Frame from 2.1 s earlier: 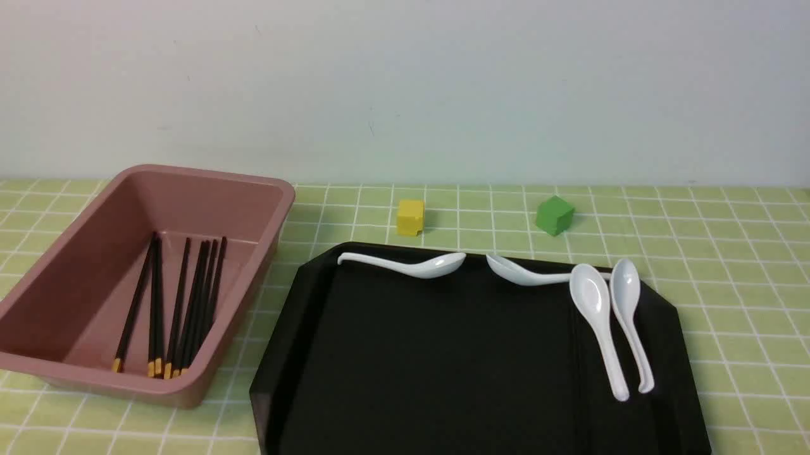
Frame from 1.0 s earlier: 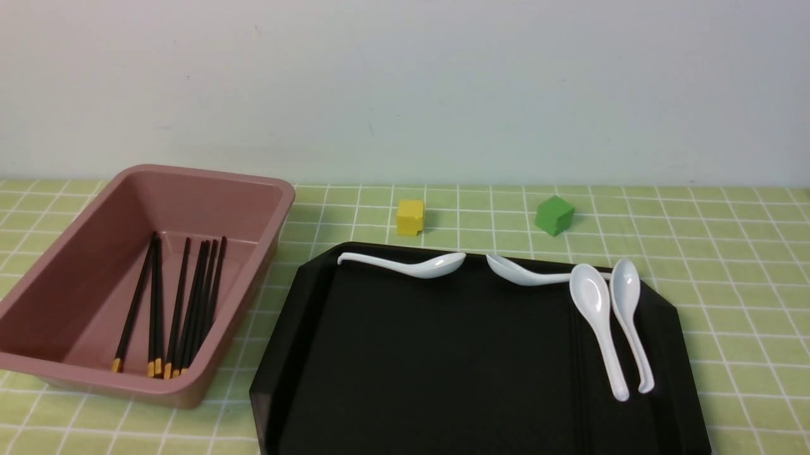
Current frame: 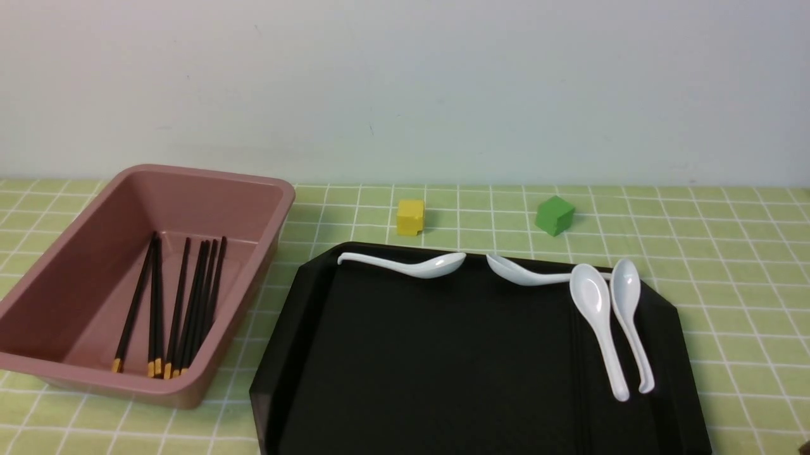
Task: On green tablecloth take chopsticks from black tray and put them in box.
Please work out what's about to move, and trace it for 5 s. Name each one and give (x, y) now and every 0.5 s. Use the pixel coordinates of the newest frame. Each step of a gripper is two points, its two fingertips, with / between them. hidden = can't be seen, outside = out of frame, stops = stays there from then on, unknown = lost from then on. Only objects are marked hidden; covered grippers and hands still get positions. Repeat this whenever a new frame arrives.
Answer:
black chopstick: (580, 389) (580, 389) (580, 389) (580, 389) (574, 381) (547, 341) (520, 300) (360, 261) (197, 299) (154, 306) (154, 307)
robot's right gripper: outside outside outside (629, 415)/(630, 415) (580, 419)/(599, 418) (570, 430)/(586, 428) (541, 354)/(554, 354) (272, 197)/(284, 197) (167, 250)/(190, 248) (257, 178)/(283, 167) (455, 88)/(485, 71)

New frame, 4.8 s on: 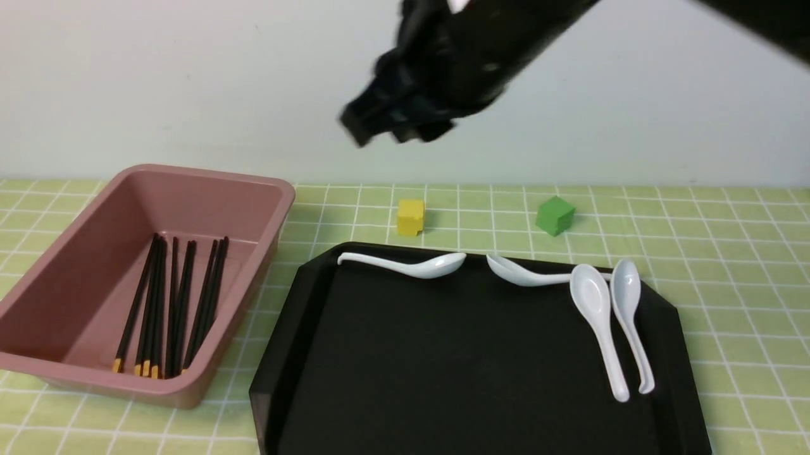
robot's right gripper: (401, 130)/(428, 113) (599, 89)/(623, 76) (771, 410)/(787, 402) (747, 411)/(747, 411) (747, 411)/(748, 411) (744, 404)/(746, 403) outside outside outside stops

